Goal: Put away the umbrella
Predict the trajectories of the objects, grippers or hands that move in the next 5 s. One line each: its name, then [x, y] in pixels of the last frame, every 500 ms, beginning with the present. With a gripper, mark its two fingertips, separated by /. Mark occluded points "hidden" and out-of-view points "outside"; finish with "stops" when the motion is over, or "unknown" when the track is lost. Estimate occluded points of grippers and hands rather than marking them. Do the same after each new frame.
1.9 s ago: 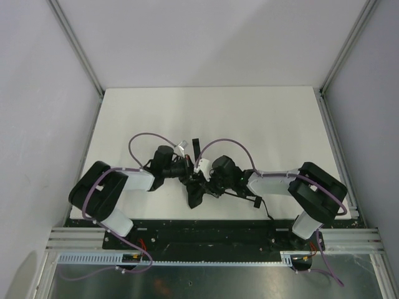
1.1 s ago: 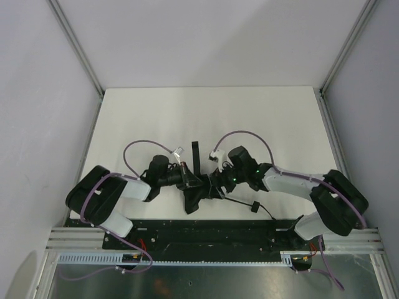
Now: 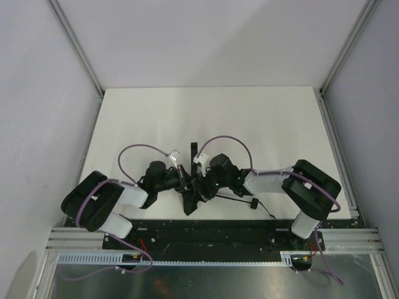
black folding umbrella: [203, 192] [201, 191] [200, 192] [200, 193] [201, 194] [203, 192] [205, 189] [205, 182] [205, 176] [206, 174] [208, 173]
robot's left gripper: [201, 184]/[201, 184] [198, 184]/[198, 184] [179, 153]/[189, 146] [186, 150]/[200, 148] [190, 148]/[198, 147] [192, 148]/[192, 148] [188, 139]/[188, 139] [183, 163]/[183, 163] [180, 187]/[180, 187] [179, 191]/[179, 191] [166, 166]/[177, 159]
robot's right gripper: [194, 197]/[203, 185] [194, 193]/[197, 188] [192, 194]/[194, 188] [193, 195]/[195, 189] [194, 195]/[197, 189] [196, 194]/[199, 189] [199, 190]/[202, 185] [196, 184]/[199, 180] [197, 175]/[201, 171] [198, 173]/[202, 168] [201, 172]/[205, 167]

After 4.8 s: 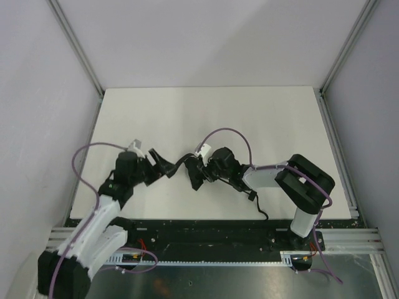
robot's left gripper: [163, 174]/[175, 166] [174, 151]/[186, 146] [186, 165]/[194, 161] [184, 174]/[190, 170] [190, 179]/[194, 177] [193, 175]/[193, 175] [195, 189]/[195, 189] [187, 180]/[199, 177] [184, 176]/[196, 175] [189, 178]/[197, 178] [193, 175]/[193, 175]

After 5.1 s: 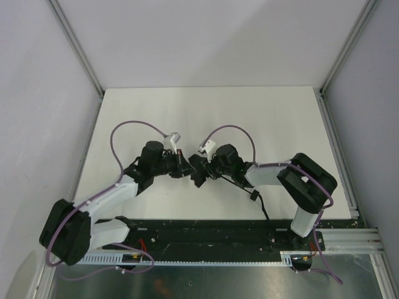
robot's left gripper: [196, 170]/[196, 170] [199, 187]/[199, 187] [200, 176]/[200, 176] [194, 186]/[194, 186] [197, 191]/[197, 191] [199, 190]/[199, 190] [200, 189]/[200, 189] [200, 189]/[200, 189] [200, 189]/[200, 189] [191, 188]/[191, 188] [190, 188]/[190, 188]
robot's right gripper: [205, 169]/[209, 165] [202, 169]/[205, 166] [204, 165]/[204, 166] [204, 176]/[204, 178] [200, 176]/[203, 175] [205, 174]/[213, 170] [213, 173]/[224, 168] [205, 185]/[216, 166] [207, 178]/[212, 166] [204, 171]/[206, 169] [205, 182]/[206, 181]

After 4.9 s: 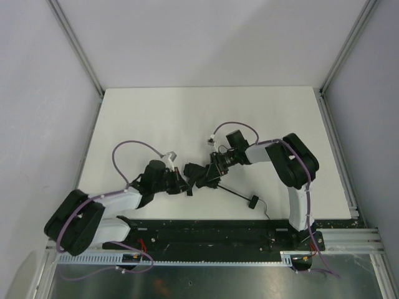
black folding umbrella: [208, 179] [209, 181] [210, 180] [210, 182] [208, 180] [206, 174] [208, 177] [211, 184] [211, 187] stops
robot's left gripper: [190, 187]/[190, 187] [193, 185]/[193, 185] [194, 184]/[194, 184] [194, 185]/[194, 185] [193, 185]/[193, 185] [189, 185]/[189, 185] [188, 177]/[188, 177] [192, 179]/[192, 179] [199, 188]/[199, 188] stops
robot's right gripper: [205, 181]/[206, 180] [204, 182]/[208, 182] [210, 177]/[222, 171] [197, 189]/[207, 171] [202, 183]/[208, 168] [200, 172]/[204, 165] [198, 176]/[201, 173] [201, 184]/[203, 186] [199, 185]/[202, 187] [198, 184]/[211, 177] [205, 191]/[218, 175]

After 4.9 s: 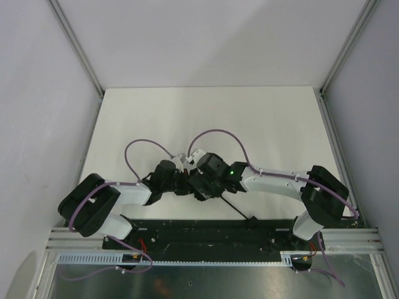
black folding umbrella: [210, 189] [209, 189] [207, 185] [208, 186] [210, 186] [209, 186] [211, 183] [213, 180] [213, 181] [213, 181] [211, 176]
robot's left gripper: [198, 189]/[198, 189] [198, 189]/[198, 189] [195, 189]/[195, 189] [197, 177]/[197, 177] [193, 184]/[193, 184] [193, 184]/[193, 184] [195, 187]/[195, 187] stops
robot's right gripper: [204, 190]/[218, 174] [208, 198]/[218, 180] [204, 186]/[207, 181] [201, 192]/[202, 191] [206, 189]/[207, 190] [206, 188]/[207, 190] [202, 188]/[209, 187] [211, 181]/[226, 172] [211, 181]/[224, 164] [209, 188]/[215, 167] [212, 177]/[214, 172]

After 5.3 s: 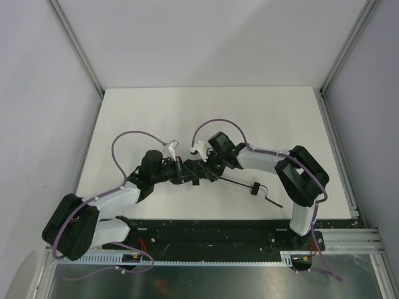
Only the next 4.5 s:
black folding umbrella: [209, 173] [209, 176] [210, 178] [210, 180] [209, 183] [208, 183] [211, 180] [211, 179] [210, 181] [206, 177]
robot's left gripper: [197, 176]/[197, 176] [198, 168]/[198, 168] [196, 173]/[196, 173] [193, 183]/[193, 183] [195, 192]/[195, 192] [192, 198]/[192, 198] [193, 198]/[193, 198] [195, 197]/[195, 197] [197, 196]/[197, 196] [194, 194]/[194, 194]
robot's right gripper: [208, 177]/[209, 174] [196, 181]/[196, 182] [206, 177]/[206, 180] [208, 179]/[208, 182] [206, 185]/[207, 187] [202, 189]/[206, 187] [210, 185]/[224, 177] [212, 181]/[224, 162] [214, 191]/[213, 171] [208, 175]/[208, 172]

